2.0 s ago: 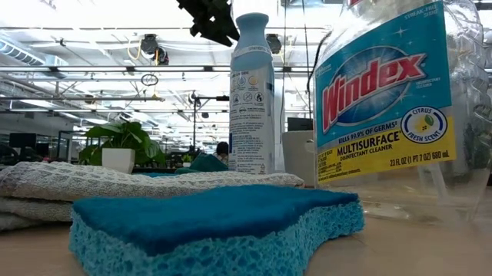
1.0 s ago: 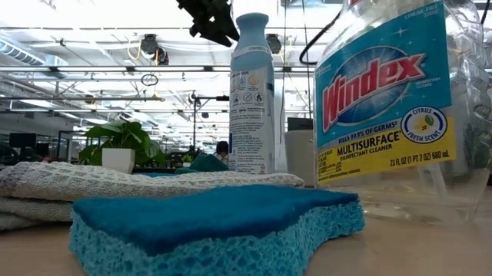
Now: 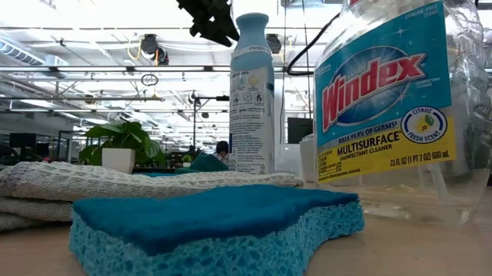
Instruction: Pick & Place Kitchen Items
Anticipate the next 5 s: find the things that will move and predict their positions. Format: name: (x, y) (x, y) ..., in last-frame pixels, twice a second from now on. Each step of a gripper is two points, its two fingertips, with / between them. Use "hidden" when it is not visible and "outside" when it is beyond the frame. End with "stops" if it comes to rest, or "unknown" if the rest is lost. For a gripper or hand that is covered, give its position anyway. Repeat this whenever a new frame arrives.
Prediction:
dark green cloth: (203, 166) (203, 166) (203, 166) (203, 166) (203, 166) (203, 166) (203, 166) (201, 169) (188, 170) (183, 169) (181, 169)
robot's left gripper: (230, 45)/(238, 40) (230, 45)/(238, 40) (230, 45)/(238, 40) (230, 45)/(238, 40) (224, 57)/(232, 52) (203, 98)/(204, 90) (203, 139)/(195, 139) (215, 161)/(211, 167) (172, 170)/(179, 180) (183, 147)/(190, 150) (175, 177)/(181, 186)
robot's right gripper: (338, 152)/(338, 152) (324, 154)/(324, 154) (312, 165)/(312, 165) (309, 156)/(309, 156) (313, 110)/(313, 110) (327, 98)/(327, 98) (328, 105)/(328, 105) (323, 102)/(323, 102) stops

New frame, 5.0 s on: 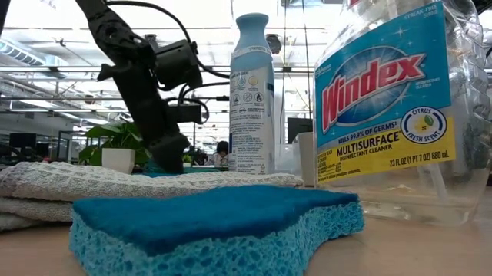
dark green cloth: (181, 169) (181, 169) (184, 157) (208, 111) (222, 92) (224, 90) (225, 90) (234, 85) (262, 70) hidden hidden
robot's left gripper: (175, 177)/(181, 186) (172, 185)/(174, 187) (186, 151)/(186, 151) (210, 89)/(210, 89) (220, 74)/(221, 74) (223, 73)/(223, 73) (225, 72)/(225, 72) (224, 72)/(225, 71) (218, 72)/(224, 73) (218, 72)/(224, 73) (221, 70)/(229, 69)
robot's right gripper: (324, 103)/(324, 103) (324, 103)/(324, 103) (323, 102)/(323, 102) (313, 80)/(314, 81) (271, 51)/(275, 53) (238, 81)/(240, 79) (236, 86)/(237, 84) (236, 78)/(236, 78) (264, 55)/(264, 55) (313, 70)/(313, 70) (340, 113)/(340, 113)

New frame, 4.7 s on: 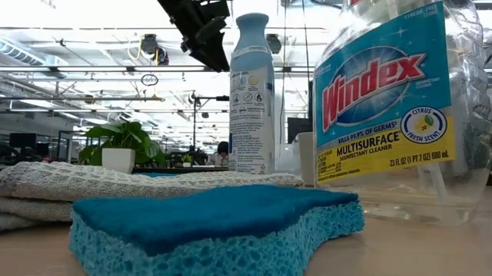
robot's left gripper: (220, 71)/(228, 70) (221, 70)/(229, 69) (221, 70)/(229, 69) (221, 70)/(229, 69) (221, 70)/(229, 69) (222, 69)/(230, 68) (194, 63)/(190, 52) (68, 109)/(46, 92) outside outside outside
robot's right gripper: (330, 90)/(330, 90) (334, 117)/(334, 117) (346, 140)/(346, 140) (358, 147)/(364, 146) (353, 130)/(369, 127) (346, 111)/(360, 112) (335, 106)/(344, 109) (327, 79)/(334, 85) (324, 57)/(329, 63) stops

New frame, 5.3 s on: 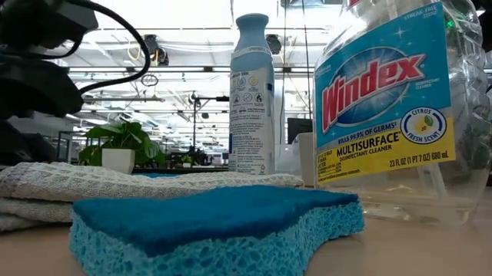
white towel with tag: hidden (4, 167) (88, 117) (145, 94) (176, 94) (184, 99) (188, 102) (193, 103) (204, 96) (222, 80) (278, 78)
robot's left gripper: outside outside (95, 63)/(95, 63) (147, 45)/(147, 45) (173, 54)/(173, 54) (185, 60)/(185, 60) (186, 65)/(186, 65) (193, 63)/(193, 63) (198, 59)/(198, 60) (205, 51)/(205, 52) (206, 52)/(207, 52)
robot's right gripper: (324, 58)/(329, 63) (324, 58)/(329, 63) (324, 56)/(329, 62) (324, 56)/(329, 62) (308, 36)/(314, 42) (246, 24)/(249, 32) (213, 56)/(217, 63) (202, 69)/(206, 75) (204, 74)/(206, 76) (225, 59)/(225, 59) (278, 58)/(278, 58)

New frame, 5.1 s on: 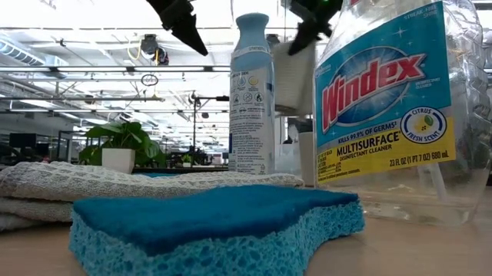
white towel with tag: (291, 78) hidden hidden (321, 134) hidden hidden hidden hidden hidden hidden hidden
robot's left gripper: (206, 54)/(207, 54) (208, 58)/(209, 57) (214, 53)/(215, 52) (215, 51)/(217, 51) (216, 50)/(218, 49) (216, 50)/(218, 49) (216, 50)/(218, 49) (216, 50)/(218, 49) (216, 50)/(218, 49) (217, 50)/(219, 48) (217, 31)/(214, 26)
robot's right gripper: (290, 60)/(290, 60) (349, 87)/(349, 87) (319, 99)/(319, 99) (347, 126)/(347, 126) (374, 135)/(374, 135) (370, 141)/(370, 141) (364, 145)/(365, 145) (366, 146)/(371, 144) (352, 125)/(363, 124) (334, 120)/(341, 122) (331, 67)/(332, 68)

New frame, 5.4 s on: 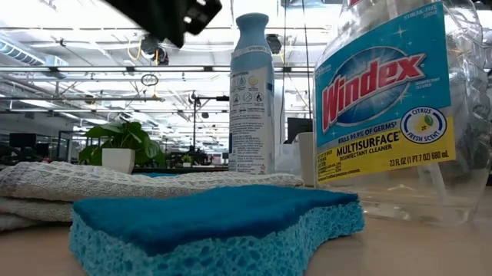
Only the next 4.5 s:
folded white waffle towel: (131, 193) (131, 193) (86, 192) (72, 192) (66, 192) (63, 192) (65, 192) (65, 192) (87, 177) (114, 159)
light blue spray can: (251, 103) (251, 103) (251, 103) (252, 105) (253, 108) (253, 113) (255, 134) (253, 164) (246, 165) (243, 165)
blue sponge: (158, 180) (158, 180) hidden hidden hidden (50, 179) (65, 174) (46, 179) hidden (15, 182)
robot's left gripper: (185, 48)/(170, 43) (179, 180)/(162, 181) (104, 200)/(92, 202) (107, 128)/(95, 128) (169, 130)/(152, 129) (150, 170)/(121, 165) (131, 202)/(102, 198) (124, 203)/(102, 203) (126, 187)/(124, 187) (176, 79)/(175, 79)
robot's right gripper: (341, 38)/(341, 38) (349, 4)/(349, 4) (347, 2)/(347, 3) (348, 1)/(348, 1) (348, 2)/(348, 2) (348, 2)/(348, 2) (348, 1)/(348, 2) (348, 2)/(348, 2) (348, 2)/(348, 2) outside

